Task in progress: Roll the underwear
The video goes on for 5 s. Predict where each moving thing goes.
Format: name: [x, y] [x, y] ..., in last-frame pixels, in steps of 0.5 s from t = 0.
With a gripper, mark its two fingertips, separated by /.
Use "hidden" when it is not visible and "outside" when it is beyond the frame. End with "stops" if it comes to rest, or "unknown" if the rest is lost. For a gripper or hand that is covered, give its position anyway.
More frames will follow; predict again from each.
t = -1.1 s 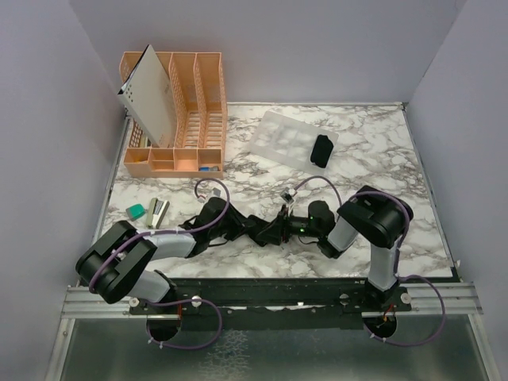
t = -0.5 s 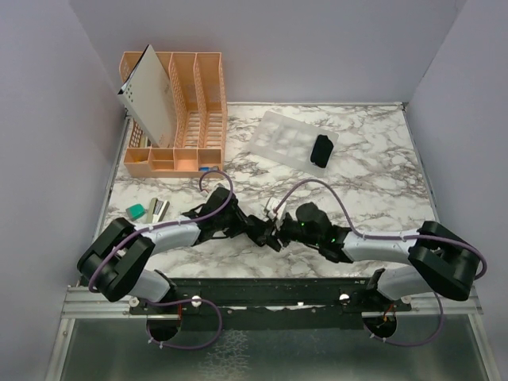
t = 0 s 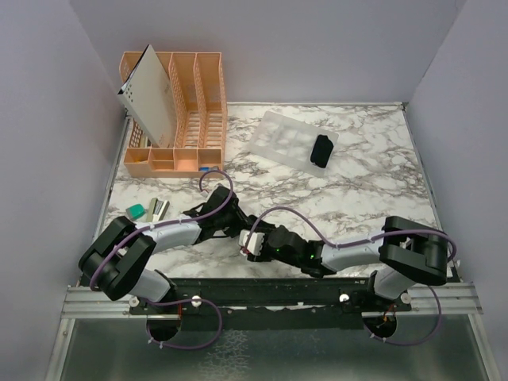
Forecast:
robot's left gripper: [248, 228]/[253, 224] [244, 230]/[251, 225] [234, 232]/[250, 221] [244, 232]/[258, 222] [251, 228]/[255, 225] [251, 229]/[255, 225] [251, 230]/[255, 226] [244, 233]/[256, 222] [246, 230]/[260, 218] [245, 230]/[258, 220] [248, 225]/[254, 221]
robot's right gripper: [252, 245]/[255, 232] [254, 238]/[254, 237] [259, 234]/[259, 233] [262, 235]/[263, 234] [264, 239]/[267, 232] [256, 236]/[262, 221] [253, 245]/[259, 230] [257, 238]/[258, 235] [259, 232]/[260, 230] stops

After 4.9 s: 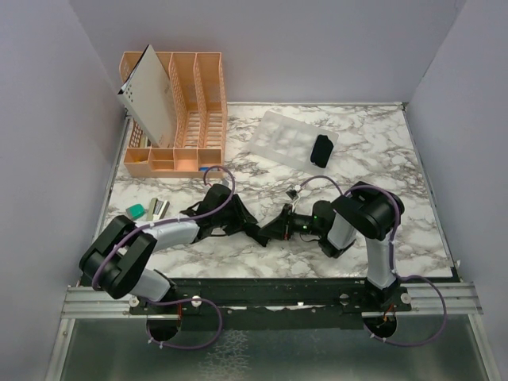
black underwear: [256, 232] [255, 231] [254, 230] [251, 228] [248, 223] [256, 212] [284, 173] [299, 149] [297, 148] [300, 152] [299, 152]
robot's left gripper: [247, 226]/[256, 221] [250, 224]/[252, 223] [253, 224]/[255, 223] [253, 225]/[255, 223] [248, 223]/[251, 221] [218, 216]/[232, 204] [213, 213]/[226, 202] [214, 221]/[228, 210] [215, 223]/[229, 213] stops
robot's right gripper: [259, 233]/[259, 232] [261, 233]/[265, 224] [260, 242]/[265, 224] [256, 239]/[262, 221] [256, 231]/[257, 228] [258, 224]/[262, 220] [276, 160]/[282, 160] [300, 138]/[305, 139] [299, 141]/[304, 142] [302, 146]/[307, 147] [295, 141]/[310, 143]

